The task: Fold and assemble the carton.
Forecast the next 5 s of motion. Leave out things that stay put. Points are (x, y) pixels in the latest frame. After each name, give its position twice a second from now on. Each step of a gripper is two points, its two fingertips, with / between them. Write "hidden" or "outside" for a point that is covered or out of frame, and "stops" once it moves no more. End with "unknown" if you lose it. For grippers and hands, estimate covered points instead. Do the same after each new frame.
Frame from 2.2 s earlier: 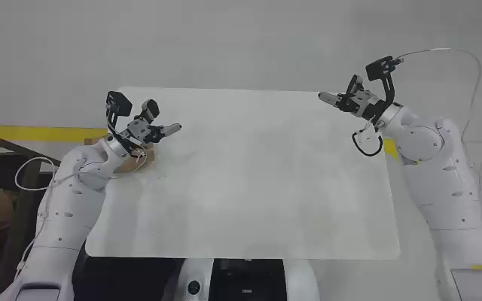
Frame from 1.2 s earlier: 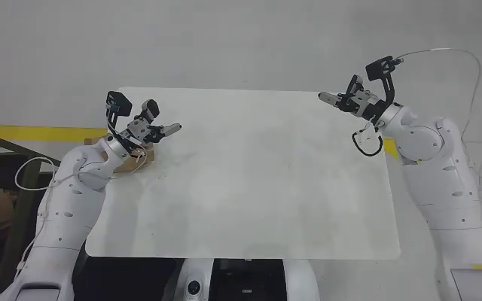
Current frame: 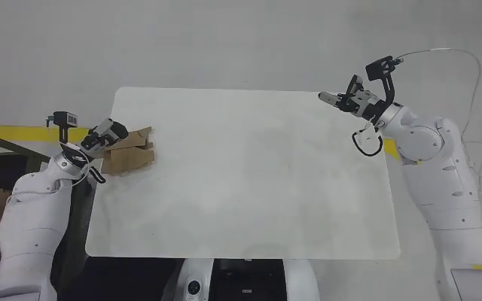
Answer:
brown cardboard carton: (123, 150) (123, 150) (123, 150) (123, 150) (123, 150) (123, 150) (120, 147) (112, 130) (129, 111) (162, 114) (195, 131)
robot's left gripper: (124, 127)/(110, 120) (85, 132)/(67, 121) (58, 146)/(39, 131) (70, 165)/(64, 146) (85, 161)/(83, 142) (91, 154)/(90, 141) (88, 146)/(88, 146) (74, 124)/(74, 124) (84, 94)/(84, 94) (138, 83)/(138, 83) (181, 90)/(181, 90)

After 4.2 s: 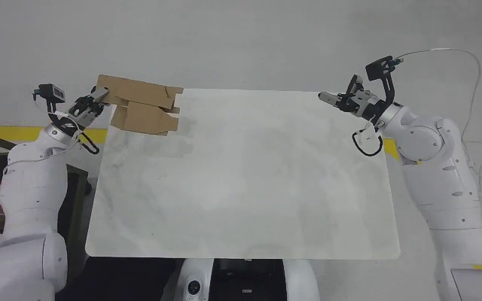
brown cardboard carton: (142, 105) (175, 121) (208, 138) (231, 157) (230, 159) (230, 160) (230, 160) (228, 162) (232, 170) (242, 179) (242, 184)
robot's left gripper: (107, 88)/(107, 88) (157, 84)/(157, 84) (195, 97)/(195, 97) (215, 122)/(215, 122) (214, 125)/(214, 125) (214, 125)/(214, 125) (214, 125)/(214, 125) (213, 124)/(213, 124) (229, 130)/(229, 130) (242, 139)/(242, 139) (242, 139)/(242, 139)
robot's right gripper: (318, 97)/(346, 81) (318, 97)/(346, 81) (318, 97)/(346, 81) (318, 97)/(346, 81) (318, 97)/(346, 81) (318, 97)/(346, 81) (318, 97)/(346, 81) (305, 117)/(325, 97) (278, 149)/(283, 126) (274, 158)/(272, 137) (273, 158)/(271, 138)

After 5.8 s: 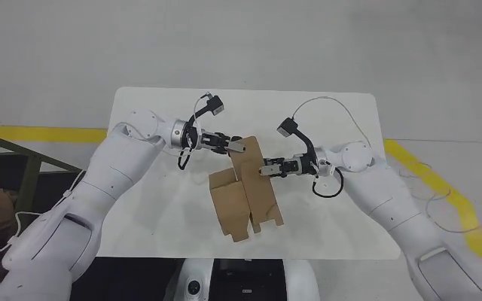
brown cardboard carton: (246, 190) (245, 188) (244, 187) (255, 161) (263, 142) (264, 138) (273, 130) (286, 120) stops
robot's left gripper: (246, 150)/(246, 150) (245, 148)/(245, 148) (243, 147)/(244, 147) (227, 131)/(227, 127) (224, 129)/(234, 126) (228, 129)/(244, 128) (229, 129)/(244, 126) (235, 124)/(246, 113) (249, 128)/(260, 116) (259, 120)/(262, 115) (260, 113)/(260, 113)
robot's right gripper: (262, 172)/(256, 169) (250, 179)/(248, 178) (247, 180)/(247, 180) (258, 156)/(258, 156) (272, 132)/(272, 132) (270, 135)/(270, 135) (281, 124)/(281, 124) (295, 119)/(295, 119) stops

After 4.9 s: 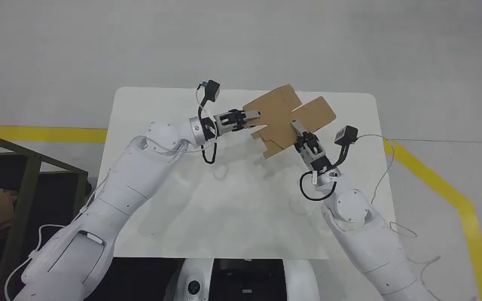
brown cardboard carton: (288, 120) (279, 124) (271, 140) (268, 149) (269, 153) (270, 157) (270, 159) (271, 159) (273, 157) (272, 159) (269, 163)
robot's left gripper: (260, 114)/(260, 114) (254, 116)/(254, 116) (245, 129)/(245, 129) (244, 138)/(244, 138) (248, 141)/(248, 141) (249, 143)/(249, 143) (249, 144)/(249, 144) (250, 144)/(250, 144) (244, 143)/(249, 137) (241, 140)/(243, 132) (242, 138)/(243, 132)
robot's right gripper: (293, 121)/(293, 121) (327, 112)/(315, 128) (320, 137)/(309, 150) (310, 161)/(297, 166) (310, 158)/(295, 162) (297, 161)/(290, 163) (290, 169)/(287, 169) (288, 171)/(288, 171) (290, 168)/(290, 168) (289, 171)/(289, 171) (286, 173)/(286, 173)

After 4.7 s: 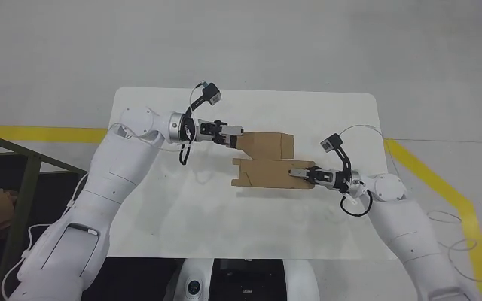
brown cardboard carton: (272, 160) (267, 164) (267, 160) (267, 160) (267, 160) (267, 160) (263, 156) (260, 157) (264, 164) stops
robot's left gripper: (242, 139)/(242, 131) (243, 139)/(248, 134) (241, 140)/(252, 138) (246, 143)/(253, 141) (245, 144)/(250, 143) (246, 145)/(247, 144) (248, 142)/(248, 142) (249, 145)/(249, 145) (252, 152)/(252, 152) stops
robot's right gripper: (288, 171)/(288, 171) (283, 174)/(283, 174) (283, 171)/(282, 171) (283, 171)/(283, 171) (283, 171)/(283, 171) (283, 171)/(283, 171) (289, 164)/(287, 166) (324, 145)/(313, 147) (311, 154)/(292, 154) (309, 157)/(287, 157) (307, 154)/(281, 156)

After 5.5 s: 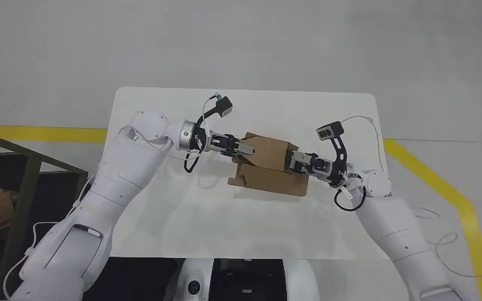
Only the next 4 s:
brown cardboard carton: (270, 166) (271, 166) (272, 167) (272, 167) (273, 168) (273, 169) (270, 172) (266, 174) (266, 175)
robot's left gripper: (255, 152)/(255, 152) (254, 152)/(254, 152) (256, 155)/(256, 155) (257, 156)/(257, 156) (257, 156)/(258, 156) (251, 151)/(256, 149) (259, 151)/(262, 149) (263, 158)/(269, 160) (263, 161)/(270, 164)
robot's right gripper: (295, 155)/(277, 157) (283, 156)/(273, 158) (282, 155)/(273, 157) (277, 158)/(275, 159) (276, 159)/(276, 159) (276, 160)/(276, 160) (270, 163)/(270, 163) (267, 165)/(267, 165) (264, 165)/(264, 165)

